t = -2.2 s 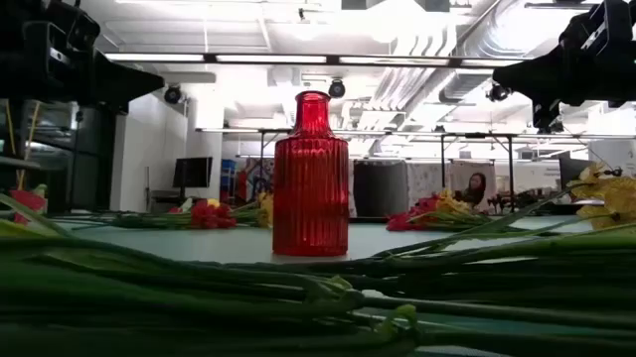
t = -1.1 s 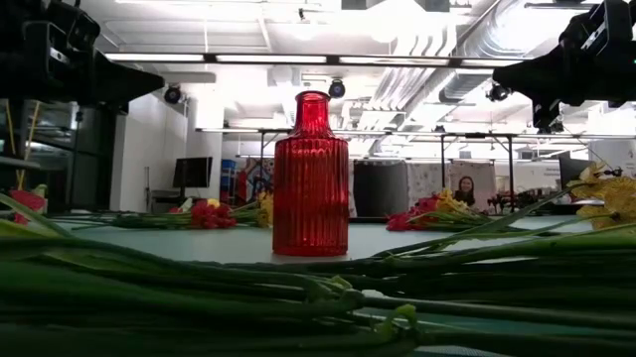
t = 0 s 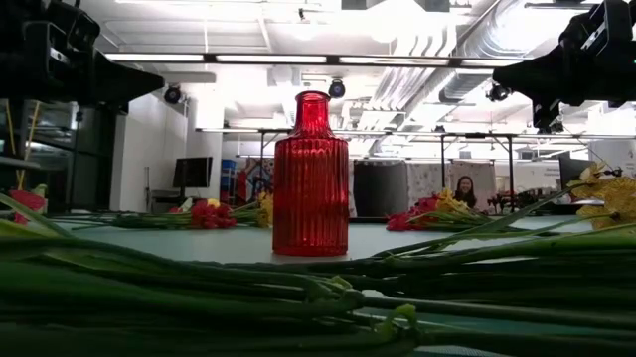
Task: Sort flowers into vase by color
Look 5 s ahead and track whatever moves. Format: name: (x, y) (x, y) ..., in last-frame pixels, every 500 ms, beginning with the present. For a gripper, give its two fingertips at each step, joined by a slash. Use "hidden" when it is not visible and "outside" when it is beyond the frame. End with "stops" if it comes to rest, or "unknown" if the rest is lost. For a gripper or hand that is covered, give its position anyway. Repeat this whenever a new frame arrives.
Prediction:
red flower bunch: (187, 216) (187, 216) (187, 216) (187, 216) (187, 216) (187, 216) (187, 216) (187, 216) (187, 216) (187, 217) (193, 190)
robot's left gripper: (165, 85)/(165, 85) (165, 85)/(165, 85) (165, 85)/(165, 85) (165, 85)/(165, 85) (165, 85)/(165, 85) (165, 83)/(165, 83) (181, 31)/(181, 31) (145, 173)/(149, 173) (128, 204)/(135, 207) (128, 224)/(137, 227) (156, 196)/(158, 197)

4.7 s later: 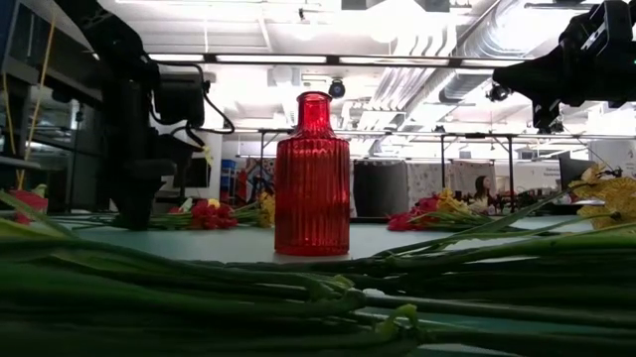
red flower bunch: (188, 217) (197, 173) (251, 97) (305, 22) (317, 43) (327, 69) (338, 94) (341, 104) stops
robot's left gripper: (130, 229)/(138, 233) (164, 162)/(165, 162) (258, 10)/(258, 10) (299, 18)/(299, 18) (306, 44)/(306, 44) (318, 78)/(318, 77) (320, 111)/(327, 103) (279, 110)/(286, 98) (246, 91)/(244, 70) (239, 51)/(232, 29) (239, 46)/(233, 25)
robot's right gripper: (494, 77)/(494, 77) (494, 79)/(494, 79) (494, 81)/(494, 81) (494, 83)/(494, 83) (494, 83)/(494, 83) (494, 84)/(494, 84) (494, 85)/(494, 85) (494, 85)/(494, 85) (494, 85)/(494, 85) (491, 49)/(491, 49) (433, 129)/(433, 129)

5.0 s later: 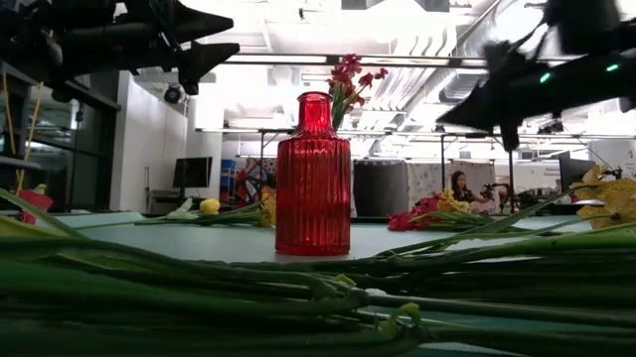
red flower bunch: (437, 218) (437, 218) (437, 218) (439, 218) (441, 218) (441, 218) (441, 218) (439, 215) (436, 210) (433, 205) (399, 167)
robot's right gripper: (433, 129)/(433, 129) (470, 215)/(478, 214) (482, 226)/(492, 224) (493, 232)/(502, 229) (498, 231)/(507, 227) (494, 224)/(502, 220) (508, 227)/(516, 223) (500, 231)/(508, 227) (503, 233)/(511, 230) (517, 229)/(517, 229) (424, 109)/(424, 109)

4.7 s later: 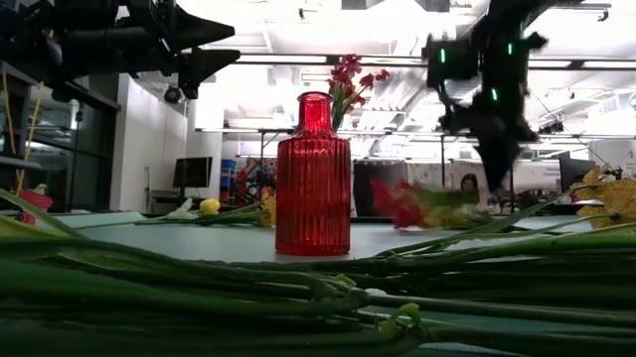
red flower bunch: (431, 203) (378, 142) (324, 81) (283, 34) (288, 45) (286, 60) (289, 63) (294, 83) (298, 91) stops
robot's left gripper: (239, 52)/(235, 32) (232, 32)/(223, 8) outside outside outside outside outside outside stops
robot's right gripper: (487, 189)/(488, 189) (390, 94)/(390, 94) (300, 48)/(300, 48) (297, 66)/(297, 66) (302, 81)/(302, 81) (299, 95)/(299, 95) (303, 103)/(304, 103) (301, 109)/(315, 110) (329, 109)/(343, 112) (365, 71)/(370, 102) outside/(380, 100)

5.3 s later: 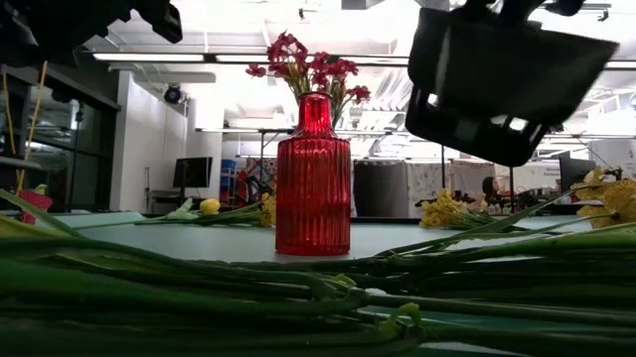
red flower bunch: (189, 290) (189, 290) (189, 290) (189, 290) (177, 292) (194, 179) (212, 67) (347, 34) (389, 37) (333, 30) (318, 44)
robot's right gripper: outside/(454, 112) outside/(504, 272) outside/(521, 281) outside/(517, 355) outside (463, 128)/(462, 129) (393, 79)/(393, 79) (434, 40)/(434, 40) (358, 41)/(358, 41) (330, 60)/(330, 60) (318, 87)/(318, 87)

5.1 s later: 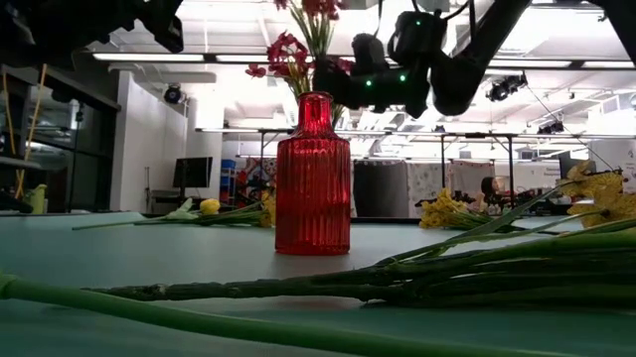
red flower bunch: (317, 48) (319, 69) (315, 60) (324, 71) (326, 79) stops
robot's right gripper: (320, 92)/(320, 92) (321, 107)/(321, 107) (316, 104)/(316, 104) (316, 111)/(326, 114) (313, 123)/(333, 127) (341, 122)/(358, 124) (415, 178)/(426, 180) (488, 192)/(504, 183) (522, 237)/(541, 227) (502, 235)/(517, 229) (503, 237)/(514, 236)

